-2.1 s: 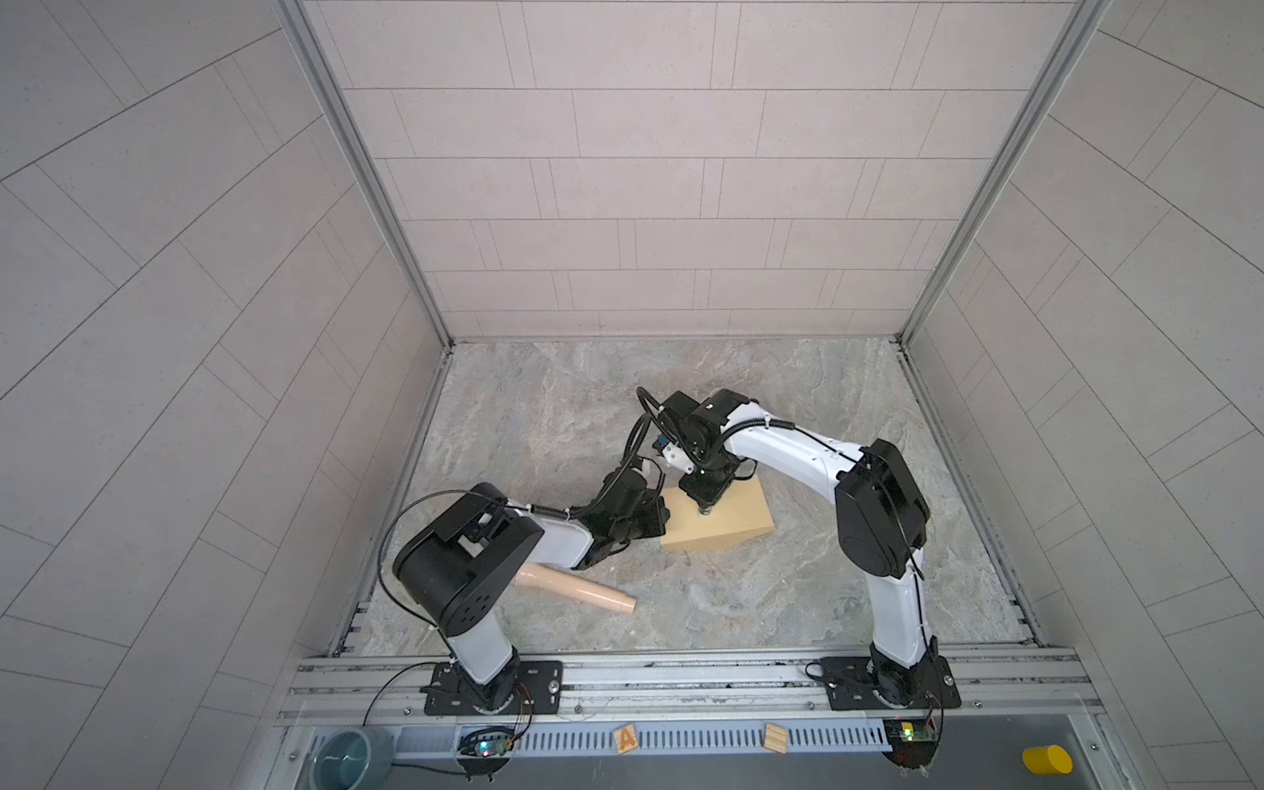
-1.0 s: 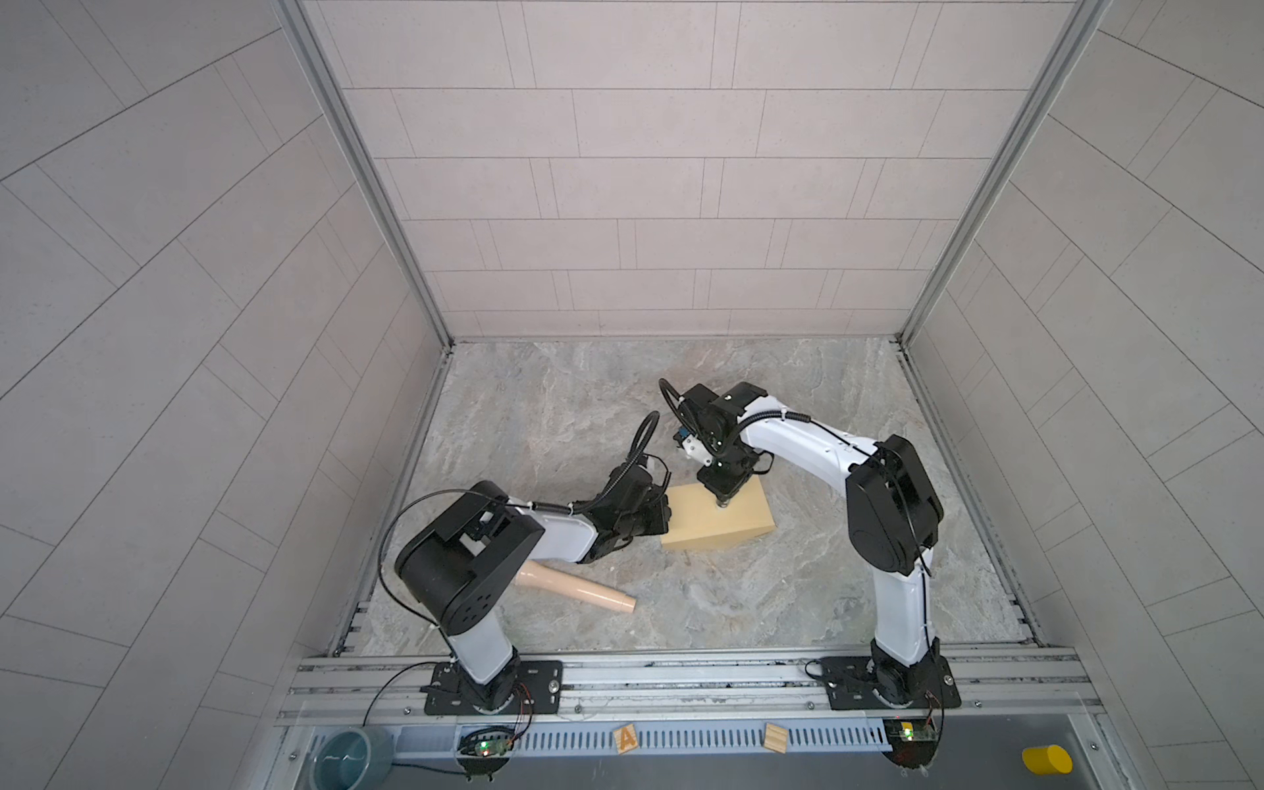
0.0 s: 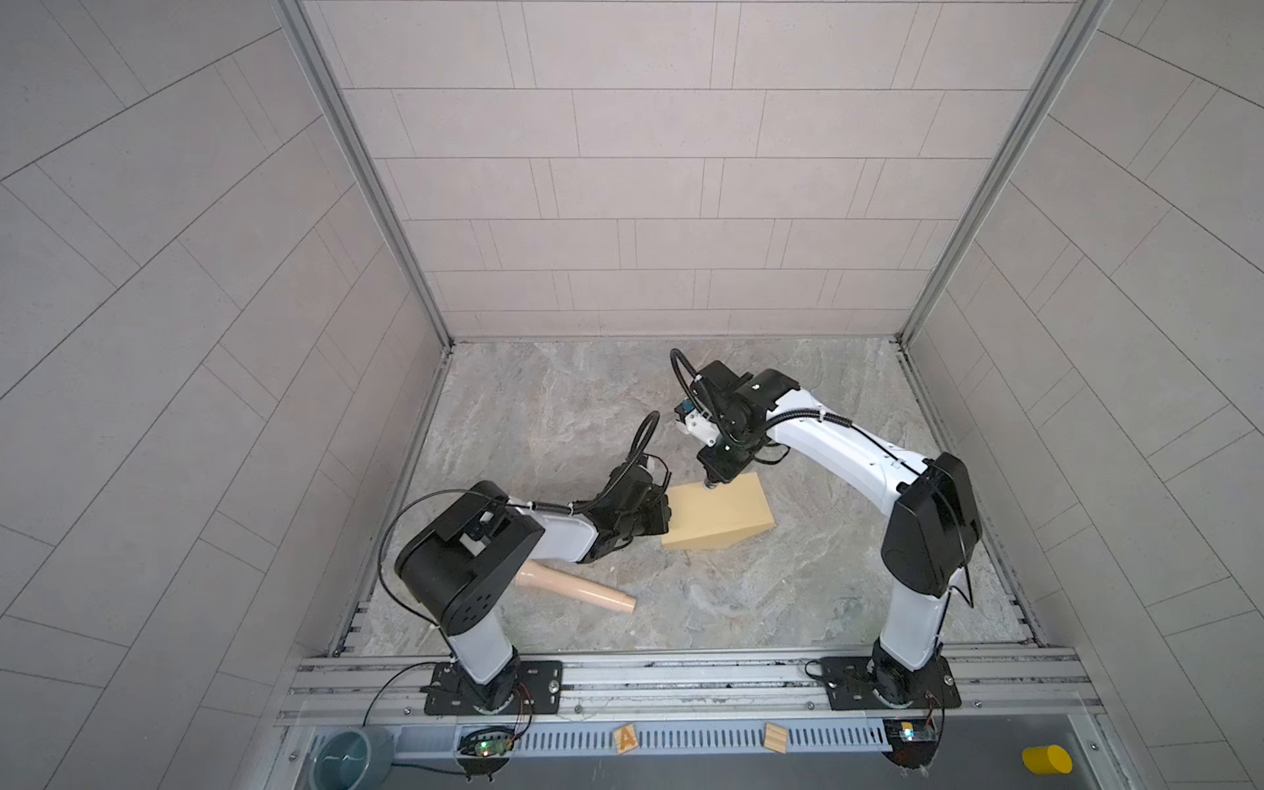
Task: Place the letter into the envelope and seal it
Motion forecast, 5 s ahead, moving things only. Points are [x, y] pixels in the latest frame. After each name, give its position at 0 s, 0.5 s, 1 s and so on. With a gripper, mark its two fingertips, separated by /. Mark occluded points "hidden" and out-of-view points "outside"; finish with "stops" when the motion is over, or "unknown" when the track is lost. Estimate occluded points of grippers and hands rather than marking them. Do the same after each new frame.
blue and white glue stick: [711, 478] [701, 493] [700, 501] [711, 500] [730, 497] [735, 475] [712, 485] [704, 496] [719, 492] [726, 487] [727, 457]
right gripper: [707, 480]/[719, 474] [696, 494]/[708, 490] [694, 500]/[706, 496] [705, 498]/[716, 494] [724, 496]/[736, 492] [730, 477]/[742, 471] [708, 485]/[720, 481] [698, 494]/[710, 490] [713, 491]/[725, 487] [720, 487]/[732, 483] [726, 461]/[733, 452]

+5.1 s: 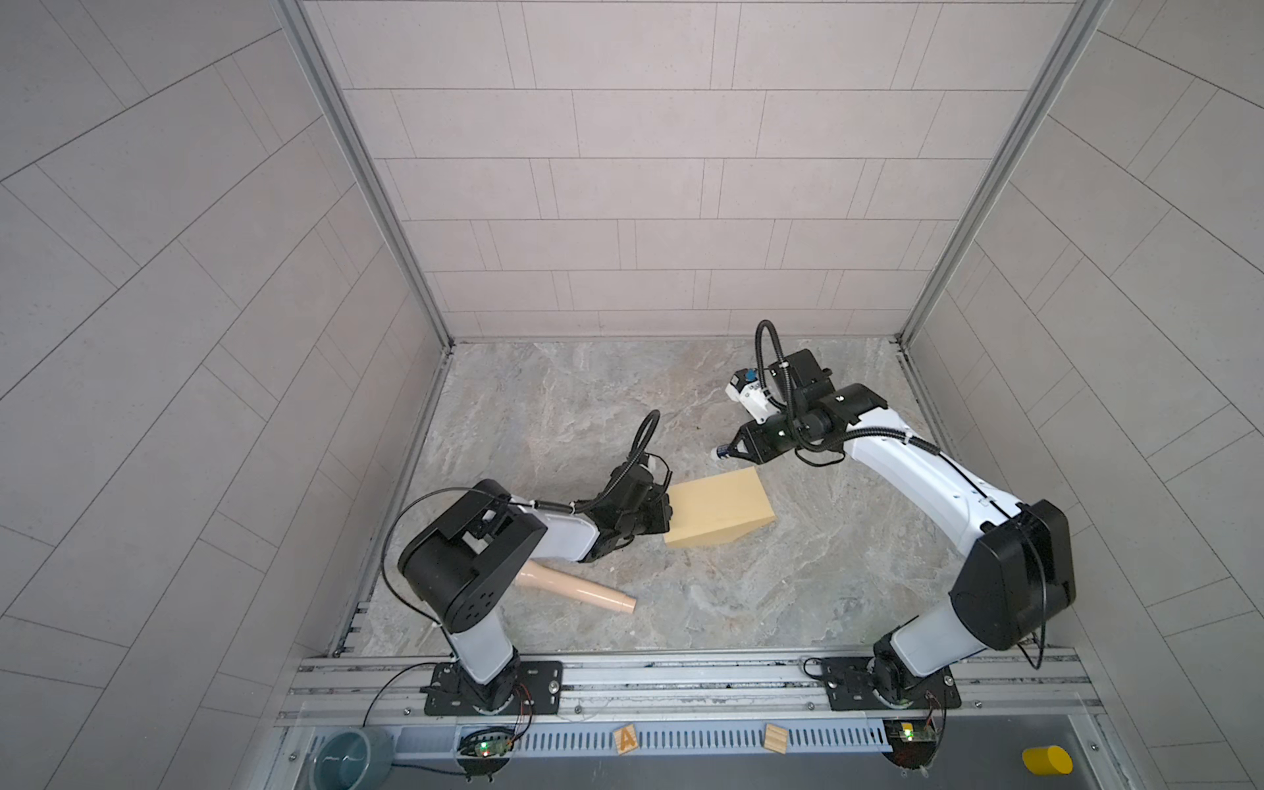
blue and white glue stick: [727, 450] [727, 412] [716, 406] [703, 406] [691, 408] [684, 409] [681, 413] [679, 423] [663, 449] [658, 453] [654, 457]
left gripper: [671, 512]/[670, 525] [657, 454]/[679, 460] [661, 429]/[683, 434] [670, 413]/[686, 420] [675, 402]/[687, 408] [673, 400]/[686, 406] [673, 401]/[687, 407] [673, 413]/[685, 417] [655, 435]/[671, 439] [651, 440]/[667, 444] [648, 444]/[664, 448]
right gripper: [727, 454]/[733, 444] [732, 421]/[738, 413] [722, 416]/[727, 408] [708, 418]/[713, 410] [695, 420]/[701, 411] [688, 421]/[695, 413] [685, 425]/[696, 413] [683, 438]/[713, 415] [722, 461]/[757, 445] [729, 497]/[748, 486] [735, 526]/[741, 520]

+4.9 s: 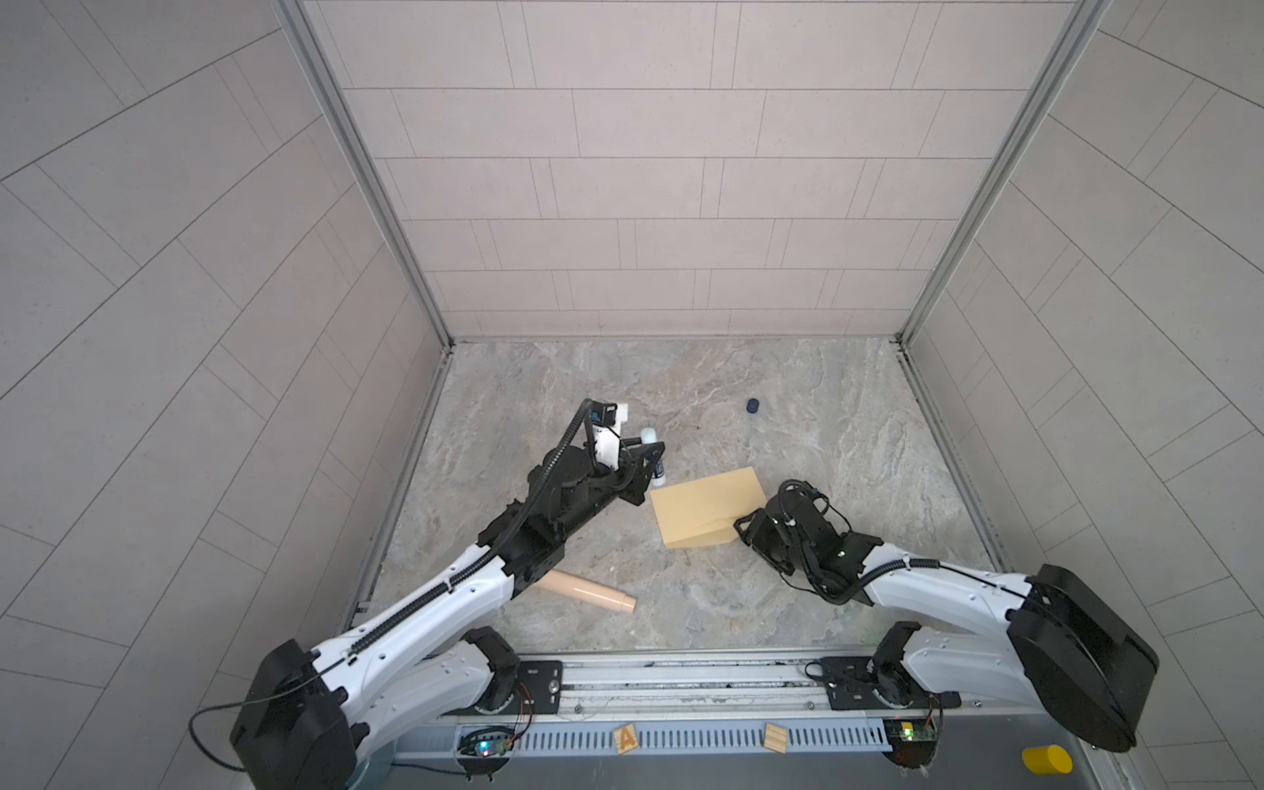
tan paper envelope: [711, 508] [707, 508] [696, 488] stops
blue and white glue stick: [654, 456] [654, 458] [651, 461] [650, 467] [652, 472] [654, 474] [656, 475] [662, 478] [663, 484] stops
left gripper: [648, 444]/[664, 448] [648, 444]/[664, 448] [646, 449]/[662, 453] [646, 456]/[662, 460] [648, 459]/[664, 463] [650, 460]/[666, 464] [652, 461]/[668, 465] [658, 460]/[673, 464] [660, 466]/[675, 470] stops
right gripper: [735, 525]/[741, 519] [735, 527]/[741, 521] [729, 496]/[735, 489] [723, 466]/[727, 458] [714, 449]/[718, 441] [708, 438]/[712, 431] [717, 436]/[722, 424] [751, 427]/[754, 417] [751, 441]/[756, 434] [743, 450]/[749, 444] [731, 455]/[735, 451]

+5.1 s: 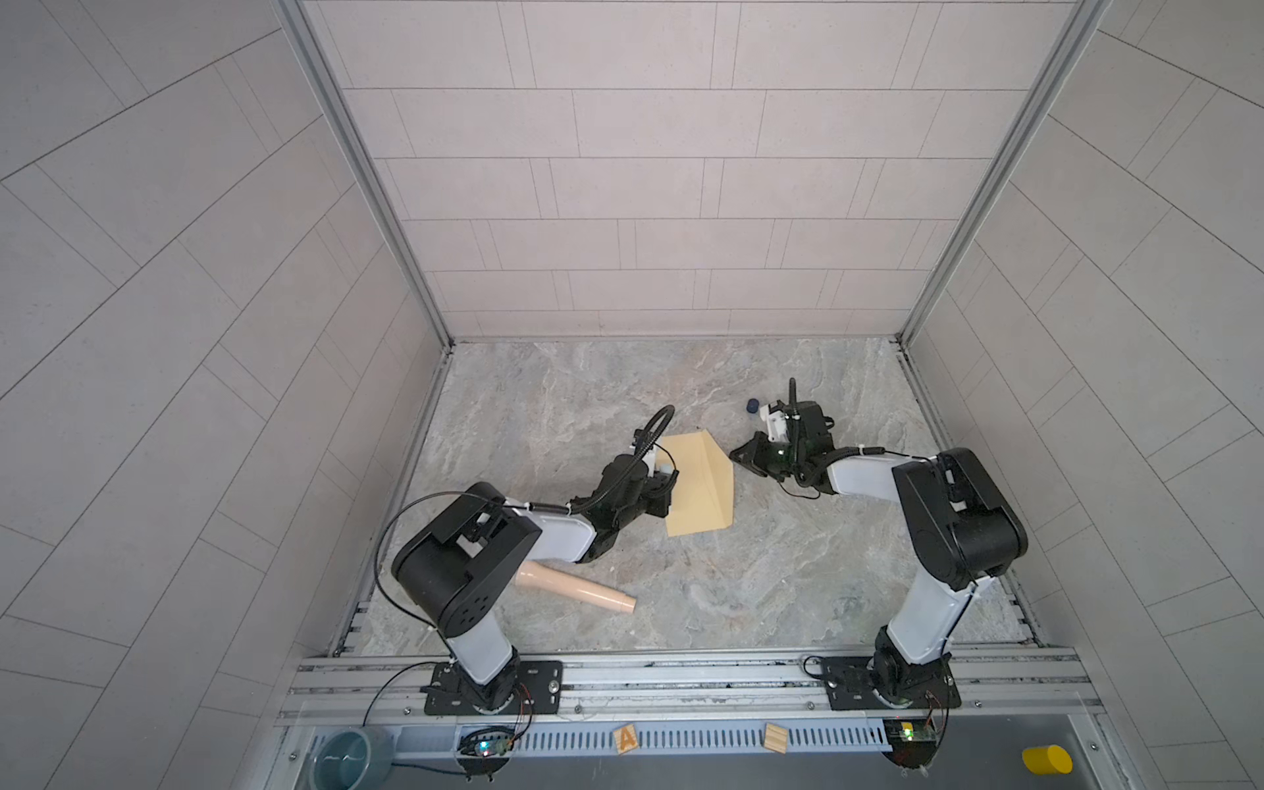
blue and white glue stick: [664, 492] [664, 492] [664, 492] [664, 492] [664, 492] [664, 492] [664, 492] [664, 492] [664, 492] [664, 492] [647, 467]
left gripper: [664, 474]/[677, 476] [664, 474]/[677, 476] [664, 474]/[677, 476] [664, 473]/[677, 475] [664, 472]/[677, 474] [664, 472]/[677, 474] [664, 472]/[677, 474] [664, 472]/[677, 474] [664, 472]/[677, 474] [664, 472]/[677, 474] [644, 452]/[656, 456]
right gripper: [729, 456]/[733, 452] [714, 462]/[718, 458] [699, 473]/[703, 469] [690, 479]/[694, 475] [684, 481]/[688, 477] [687, 485]/[691, 480] [690, 489]/[693, 484] [695, 496]/[699, 492] [697, 500]/[701, 496] [691, 488]/[695, 484] [690, 478]/[694, 472]

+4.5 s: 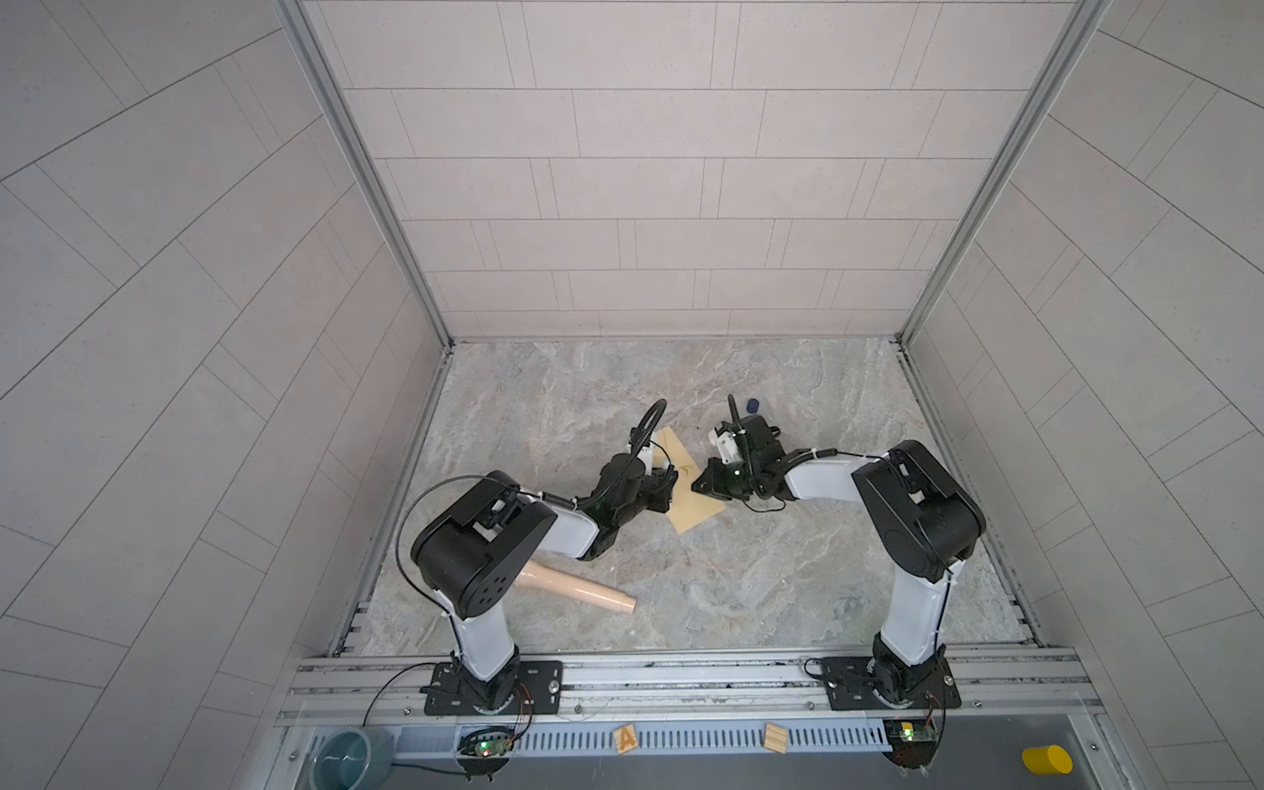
blue and white glue stick: [664, 492] [647, 467] hidden hidden hidden hidden hidden hidden hidden hidden hidden
left gripper: [664, 472]/[677, 474] [644, 452]/[656, 456] [641, 436]/[653, 441] stops
right gripper: [691, 488]/[695, 484] [690, 478]/[694, 472] [673, 452]/[677, 446] [669, 449]/[672, 443] [667, 452]/[671, 446] [666, 452]/[670, 446] [668, 454]/[671, 448] [671, 470]/[675, 464] stops

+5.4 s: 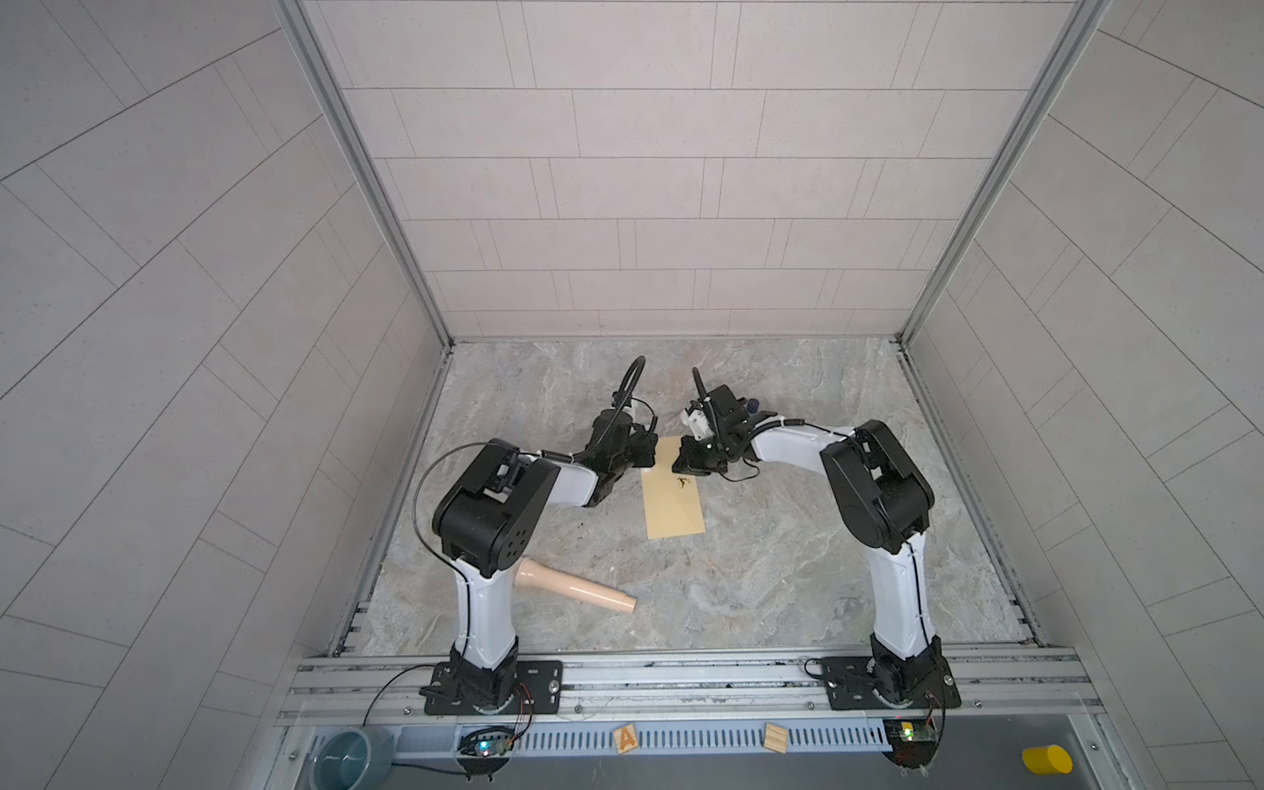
left gripper: [644, 434]/[656, 440] [644, 434]/[656, 440] [644, 434]/[656, 440] [644, 434]/[656, 440] [644, 434]/[656, 440] [644, 434]/[656, 440] [642, 430]/[656, 436] [644, 399]/[660, 405] stops
right gripper: [671, 470]/[675, 464] [667, 480]/[671, 474] [679, 498]/[683, 492] [687, 507]/[691, 501] [673, 493]/[677, 487] [665, 485]/[669, 479] [676, 466]/[681, 460] [701, 444]/[707, 438] [679, 427]/[687, 421] [658, 429]/[666, 419] [651, 429]/[660, 420]

